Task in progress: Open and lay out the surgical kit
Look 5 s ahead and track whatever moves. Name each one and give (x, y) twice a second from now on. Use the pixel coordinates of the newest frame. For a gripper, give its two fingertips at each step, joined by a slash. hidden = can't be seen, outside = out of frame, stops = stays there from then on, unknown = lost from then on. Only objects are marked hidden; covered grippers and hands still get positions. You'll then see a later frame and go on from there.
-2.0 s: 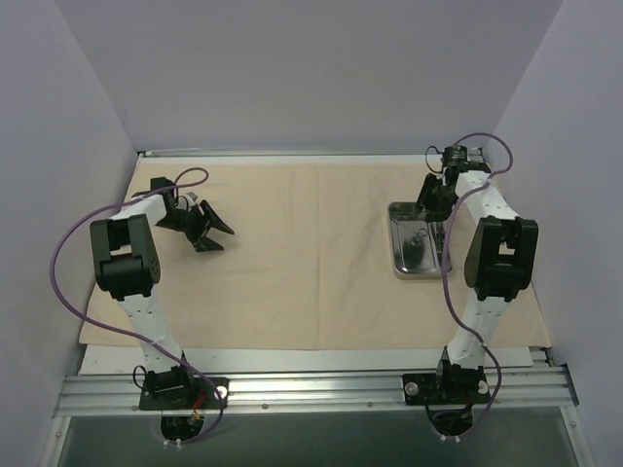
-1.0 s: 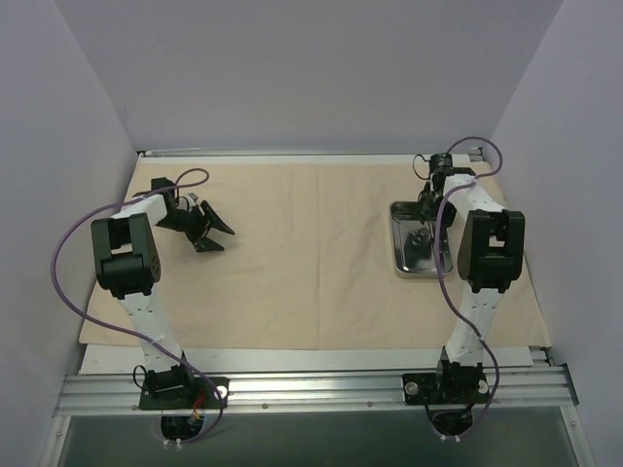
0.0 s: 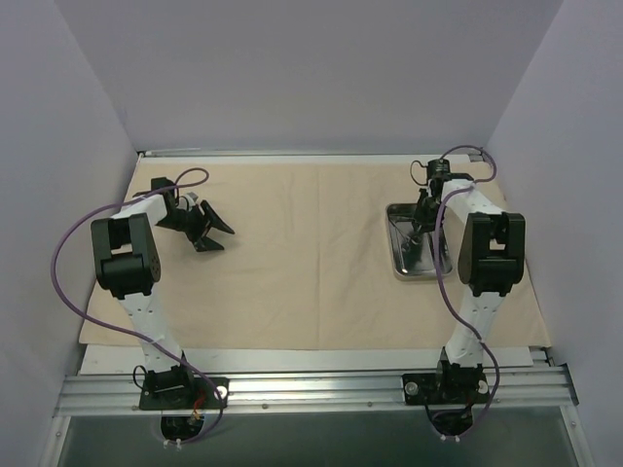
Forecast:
metal tweezers: (432, 245) (433, 245) (433, 245) (430, 246) (426, 247) (427, 247) (426, 246) (425, 244) (391, 228) (352, 211) (322, 201)
left gripper: (235, 233)/(224, 248) (235, 233)/(224, 248) (235, 233)/(224, 247) (236, 232)/(225, 247) (238, 232)/(227, 247) (249, 236)/(237, 250) (255, 236)/(241, 249) (259, 236)/(246, 248) (283, 233)/(268, 242) (309, 229)/(292, 236) (325, 226)/(307, 230)
right gripper: (414, 229)/(422, 233) (418, 230)/(428, 235) (419, 235)/(429, 241) (419, 235)/(427, 239) (418, 233)/(426, 237) (415, 232)/(428, 239) (419, 234)/(428, 239) (423, 237)/(427, 238) (388, 225)/(391, 227) (348, 212)/(351, 215) (319, 204)/(322, 207)

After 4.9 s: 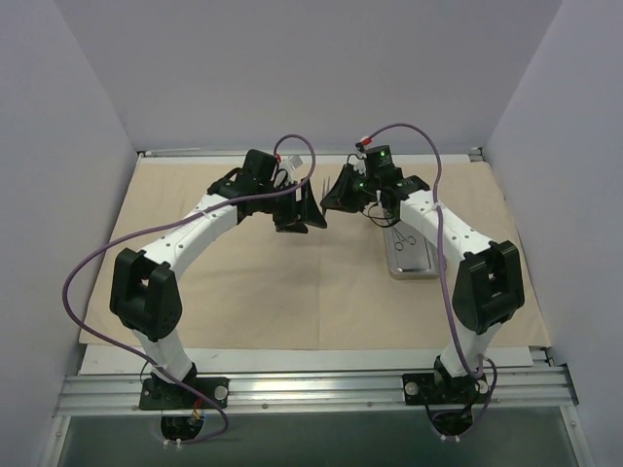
metal tweezers: (325, 199) (314, 205) (310, 206) (283, 204) (273, 212) (268, 220) stops
left gripper: (326, 227)/(308, 232) (322, 224)/(305, 228) (316, 226)/(310, 229) (288, 226)/(283, 227) (275, 231)/(271, 231) (271, 233)/(262, 233) (270, 228)/(253, 229) (265, 221)/(247, 223) (265, 226)/(246, 228) (264, 230)/(245, 232) (263, 231)/(244, 233)
right gripper: (321, 203)/(324, 206) (313, 205)/(316, 209) (309, 206)/(312, 210) (315, 189)/(334, 198) (358, 192)/(377, 201) (383, 201)/(403, 209) (389, 210)/(407, 216) (399, 222)/(413, 225) (397, 222)/(411, 225) (391, 224)/(404, 228) (392, 226)/(404, 230)

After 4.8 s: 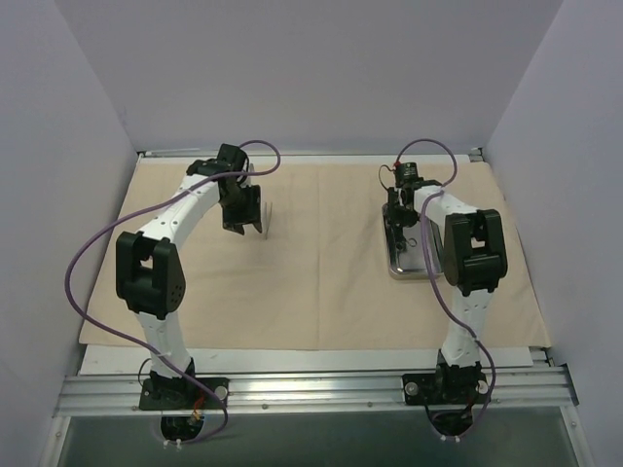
left gripper: (262, 233)/(243, 234) (263, 230)/(246, 232) (265, 228)/(248, 231) (267, 231)/(249, 233) (267, 232)/(249, 234) (270, 233)/(253, 235) (283, 233)/(267, 237) stops
right gripper: (390, 225)/(403, 229) (394, 227)/(406, 231) (397, 232)/(409, 236) (399, 250)/(415, 253) (398, 251)/(412, 254) (398, 250)/(410, 253) (403, 250)/(413, 253) (396, 237)/(407, 240) (393, 243)/(403, 246) (391, 247)/(401, 253) (390, 250)/(400, 259)

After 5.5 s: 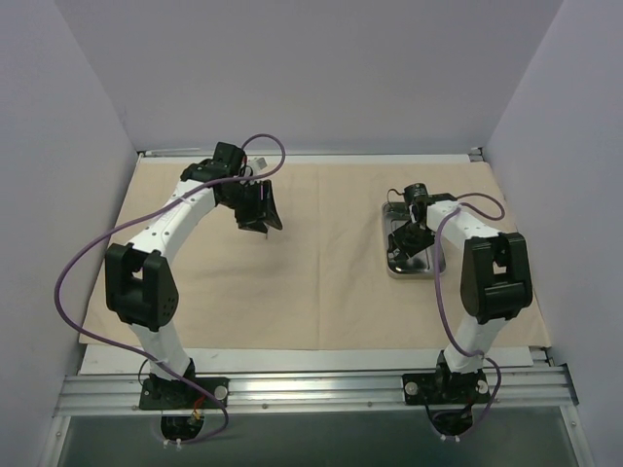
left gripper: (282, 229)/(267, 233) (276, 229)/(261, 233) (270, 231)/(255, 235) (268, 231)/(253, 236) (281, 229)/(268, 234) (318, 226)/(305, 231) (323, 226)/(310, 231) (323, 226)/(311, 231) (322, 227)/(309, 233) (320, 230)/(308, 235) (326, 224)/(314, 230)
right gripper: (389, 250)/(399, 259) (390, 249)/(398, 258) (389, 246)/(398, 254) (393, 244)/(401, 250) (398, 240)/(406, 244) (400, 216)/(407, 223) (396, 205)/(406, 211) (389, 209)/(400, 214) (387, 210)/(396, 214) (386, 211)/(394, 215) (391, 215)/(396, 217)

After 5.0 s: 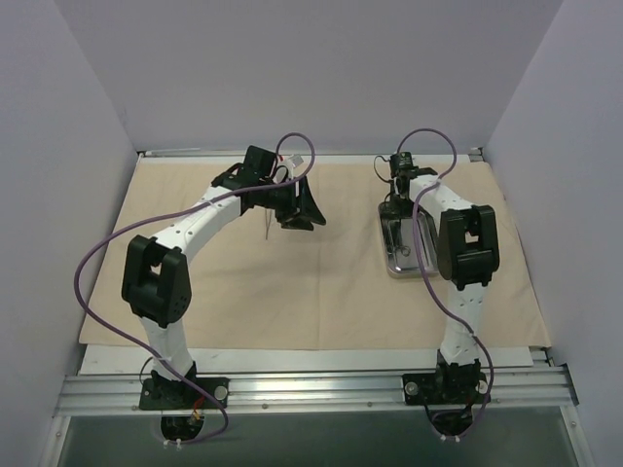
ring-handled forceps: (397, 241) (400, 235) (398, 236) (397, 238) (398, 241) (398, 242) (398, 242) (397, 242) (393, 227) (371, 205) (337, 205)
left gripper: (326, 224)/(313, 230) (344, 217)/(331, 222) (370, 216)/(357, 219) (387, 220)/(374, 222) (396, 227)/(384, 229) (404, 227)/(393, 230) (410, 230)/(400, 233) (411, 233)/(404, 235) (404, 220)/(400, 222) (381, 197)/(378, 200) (346, 192)/(343, 195)
right gripper: (391, 215)/(396, 217) (400, 212)/(404, 213) (401, 213)/(405, 214) (402, 214)/(406, 215) (403, 216)/(407, 216) (402, 217)/(406, 218) (403, 218)/(408, 219) (405, 216)/(414, 220) (408, 202)/(424, 209) (392, 192)/(409, 199) (351, 205)/(366, 210)

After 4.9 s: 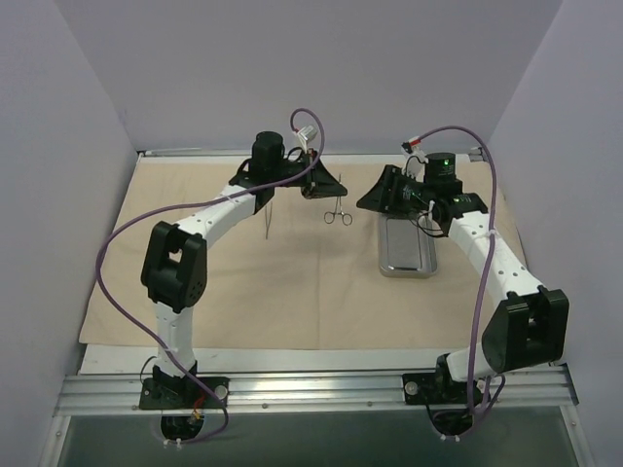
ring-handled forceps: (339, 204) (333, 207) (329, 207) (319, 211) (296, 213) (291, 213) (288, 223) stops
left gripper: (348, 192)/(345, 195) (341, 194)/(338, 197) (336, 191)/(333, 195) (307, 185)/(301, 192) (251, 205)/(242, 210) (243, 231)/(233, 235) stops
right gripper: (356, 204)/(374, 209) (332, 206)/(342, 212) (326, 207)/(330, 210) (318, 212)/(321, 215) (295, 212)/(298, 215) (289, 212)/(292, 215) (286, 223)/(290, 225) (284, 221)/(291, 225) (288, 214)/(298, 218) (302, 203)/(312, 207) (385, 187)/(396, 194)

